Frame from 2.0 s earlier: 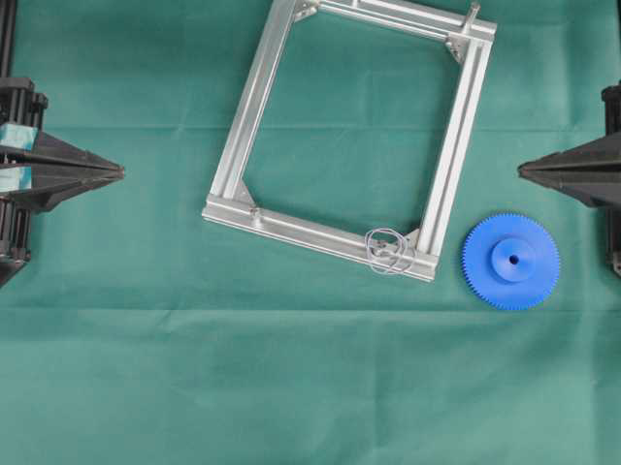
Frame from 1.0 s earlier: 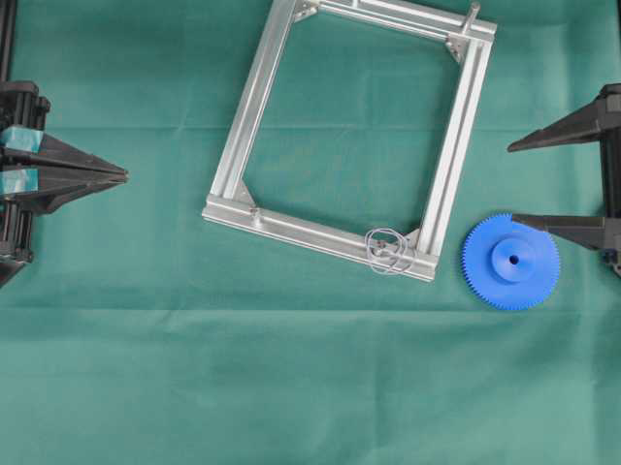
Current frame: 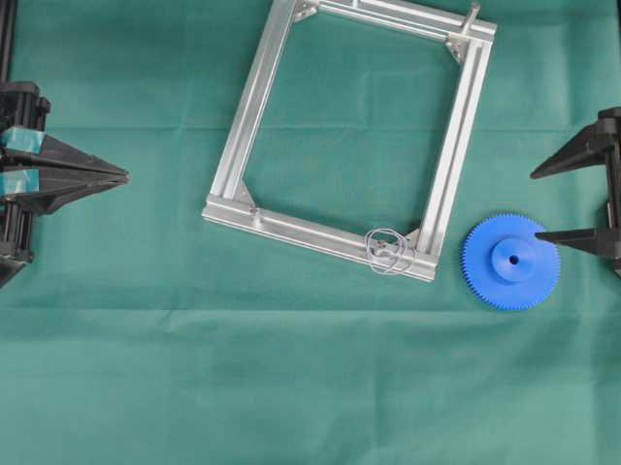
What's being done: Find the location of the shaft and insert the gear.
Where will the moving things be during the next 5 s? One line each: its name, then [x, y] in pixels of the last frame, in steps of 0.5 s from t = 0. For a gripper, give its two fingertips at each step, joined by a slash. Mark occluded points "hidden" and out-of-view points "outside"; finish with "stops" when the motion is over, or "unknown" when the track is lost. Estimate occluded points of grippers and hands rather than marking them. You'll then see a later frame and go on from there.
robot's right gripper: [533, 246]/[532, 175] [544, 255]/[544, 186] [535, 268]/[536, 202] [520, 284]/[519, 220] [520, 286]/[520, 224] [514, 288]/[516, 228] [511, 292]/[513, 233] [508, 295]/[512, 237] [507, 295]/[511, 237] [514, 290]/[517, 244] [514, 290]/[517, 244]

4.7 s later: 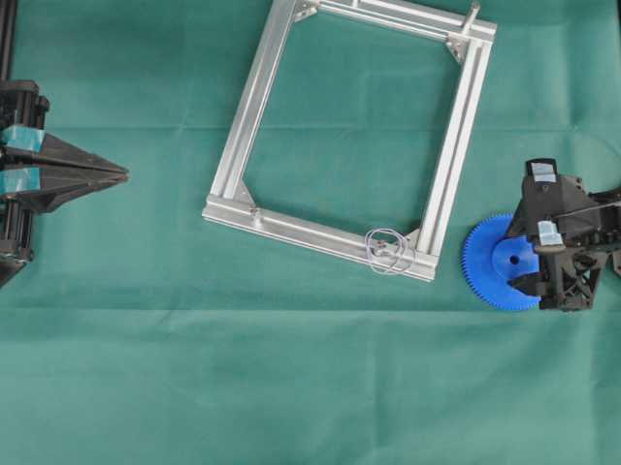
blue plastic gear: [510, 262] [513, 256] [516, 250] [513, 242] [488, 239] [448, 242] [412, 244] [407, 246] [396, 255] [383, 259] [379, 234]
robot's left gripper: [108, 178]/[108, 179] [108, 180]/[108, 180] [110, 180]/[110, 180] [115, 181]/[115, 182] [116, 182]/[116, 182] stops
robot's right gripper: [515, 290]/[518, 244] [515, 290]/[518, 244] [512, 288]/[513, 239] [512, 264]/[520, 214] [482, 265]/[493, 214] [429, 268]/[442, 217] [397, 269]/[410, 218] [395, 272]/[409, 221] [388, 278]/[401, 228] [372, 292]/[384, 240] [366, 258]/[378, 206]

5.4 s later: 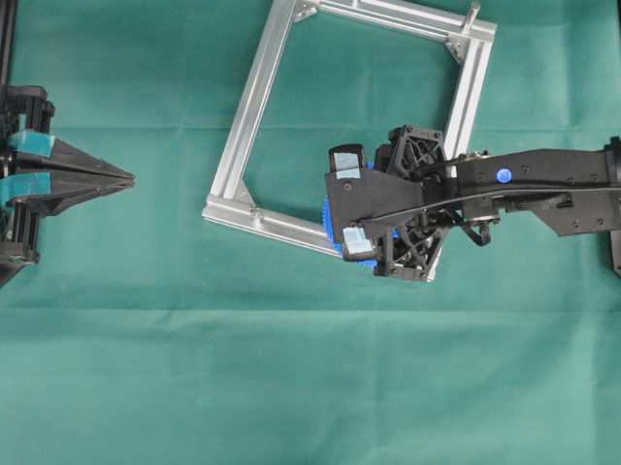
blue plastic gear: [376, 214] [389, 213] [389, 233] [384, 244] [382, 244] [381, 244] [381, 243] [388, 241] [390, 239] [386, 239] [383, 241]
robot's right gripper: [365, 238]/[378, 187] [387, 236]/[402, 186] [379, 257]/[391, 207] [369, 283]/[379, 231] [372, 263]/[383, 213] [374, 262]/[385, 211] [374, 262]/[384, 212] [382, 261]/[393, 211] [379, 260]/[389, 211] [373, 261]/[383, 211] [370, 262]/[380, 213]

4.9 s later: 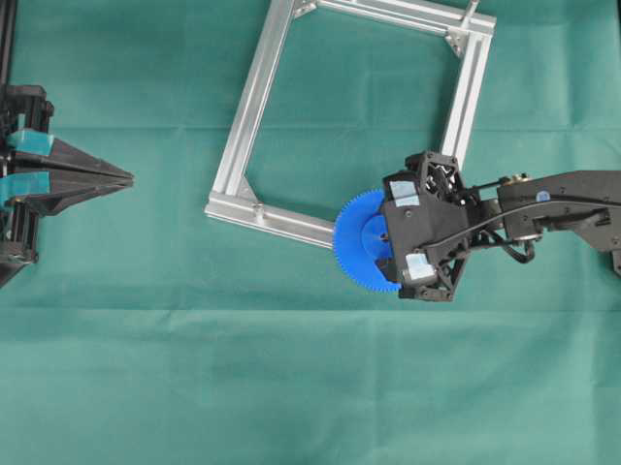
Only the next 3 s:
robot's right gripper: [372, 262]/[381, 212] [367, 265]/[376, 216] [367, 267]/[376, 219] [368, 268]/[377, 220] [367, 268]/[377, 220] [365, 272]/[376, 214] [379, 260]/[391, 199]

